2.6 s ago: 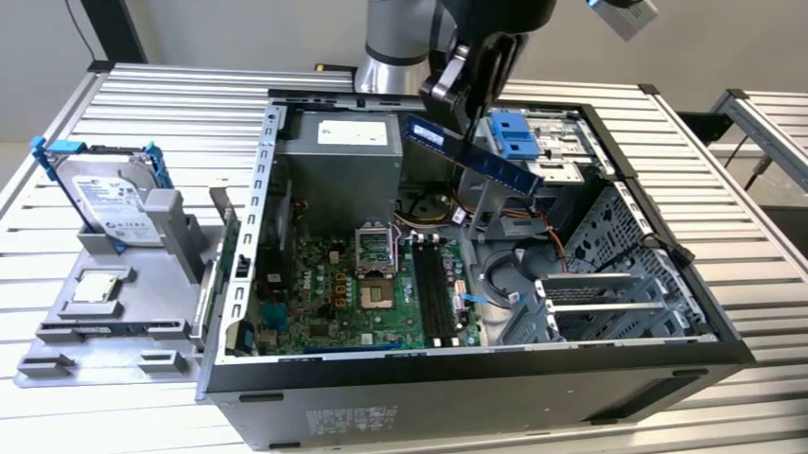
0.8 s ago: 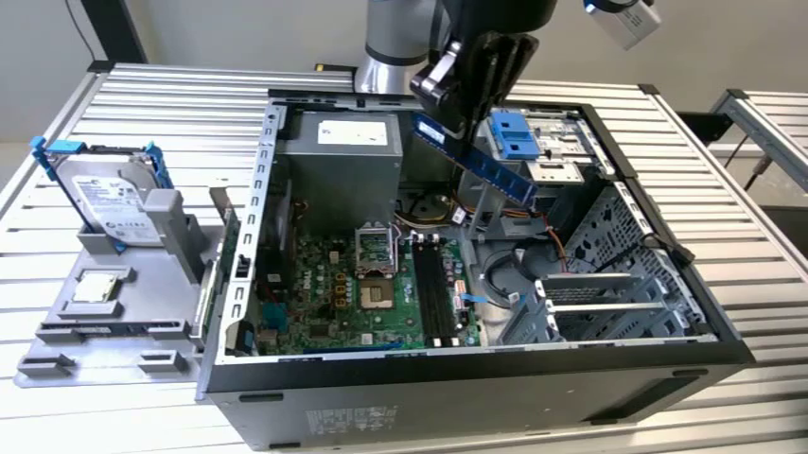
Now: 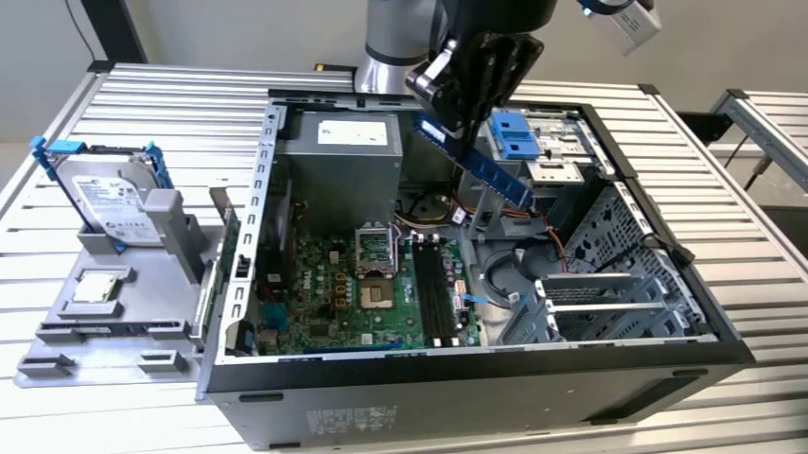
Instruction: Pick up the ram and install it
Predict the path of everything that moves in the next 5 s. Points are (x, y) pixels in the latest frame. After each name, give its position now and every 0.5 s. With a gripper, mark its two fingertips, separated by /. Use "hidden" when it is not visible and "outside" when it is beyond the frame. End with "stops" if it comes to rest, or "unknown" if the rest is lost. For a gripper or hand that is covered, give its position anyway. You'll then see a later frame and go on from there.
black two-finger gripper: (456, 150)/(461, 146) (457, 151)/(462, 147) (457, 152)/(462, 148) (458, 153)/(464, 150) (459, 154)/(465, 152) (460, 155)/(467, 153) (461, 156)/(467, 153) (461, 156)/(467, 154) (461, 156)/(467, 154) (463, 160)/(469, 158) (465, 164)/(471, 162)

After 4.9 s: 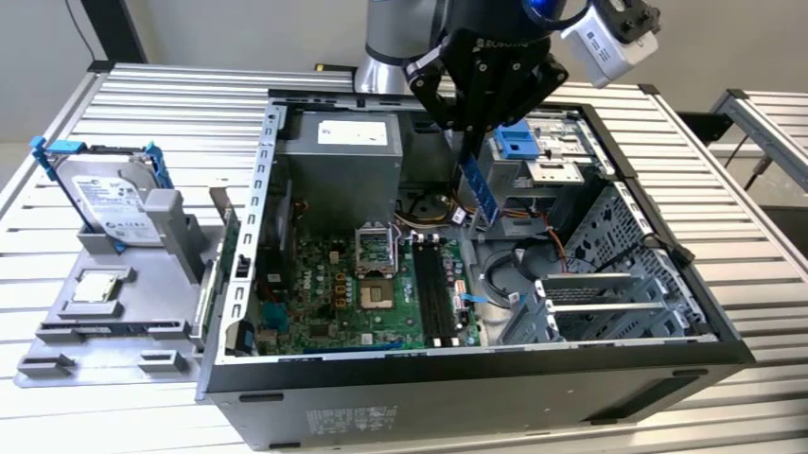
RAM stick: (471, 173) (470, 174) (470, 176) (470, 179) (470, 185) (470, 191) (471, 197) (470, 202) (469, 207) (468, 211) (467, 214)
black two-finger gripper: (465, 164)/(471, 161) (465, 165)/(471, 162) (464, 167)/(470, 165) (463, 170)/(470, 168) (464, 176)/(471, 174) (465, 182)/(472, 180) (466, 188)/(473, 187) (467, 194)/(473, 192) (465, 199)/(471, 197) (464, 202)/(470, 201) (463, 205)/(469, 204)

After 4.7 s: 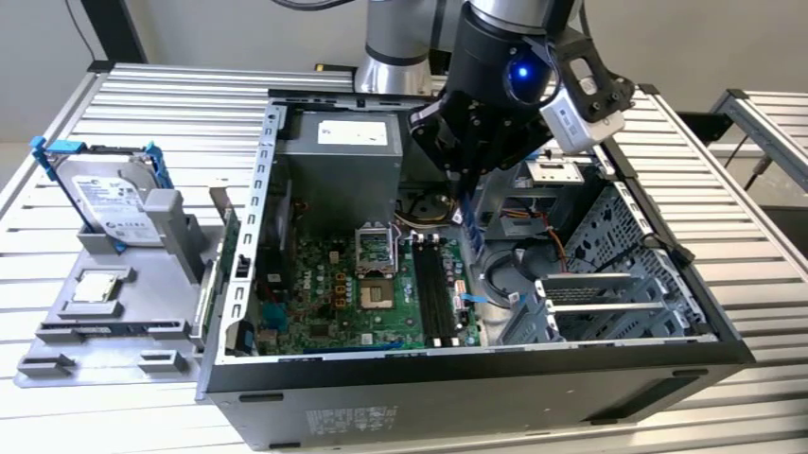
RAM stick: (467, 212) (466, 215) (465, 218) (464, 220) (463, 223) (463, 225) (462, 228) (462, 230) (461, 232) stops
black two-finger gripper: (463, 203)/(470, 202) (462, 206)/(469, 205) (461, 209)/(467, 208) (460, 212)/(466, 210) (459, 214)/(465, 213) (458, 216)/(464, 215) (457, 219)/(464, 217) (457, 221)/(463, 220) (456, 223)/(462, 222) stops

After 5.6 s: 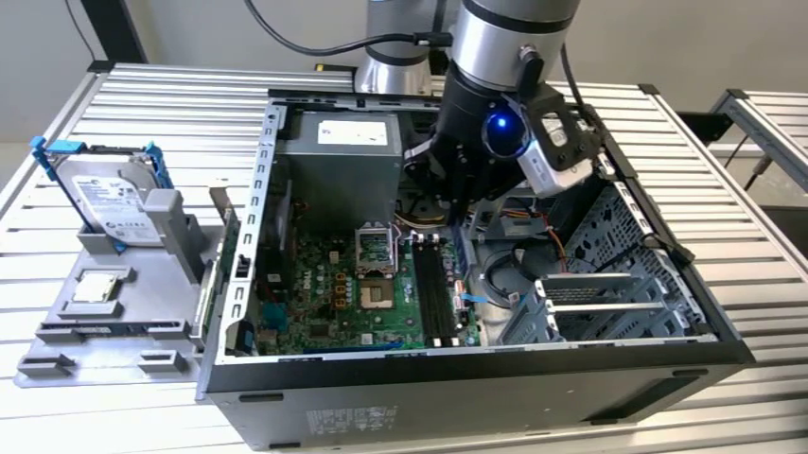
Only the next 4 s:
RAM stick: (458, 238) (457, 243) (456, 247) (456, 251) (455, 255) (454, 259) (454, 264) (453, 268) (453, 271)
black two-finger gripper: (453, 231)/(460, 230) (452, 235)/(459, 234) (451, 240)/(458, 239) (451, 244)/(457, 243) (450, 249)/(456, 248) (449, 253)/(456, 252) (449, 258)/(456, 257) (449, 262)/(456, 261) (449, 266)/(456, 265)

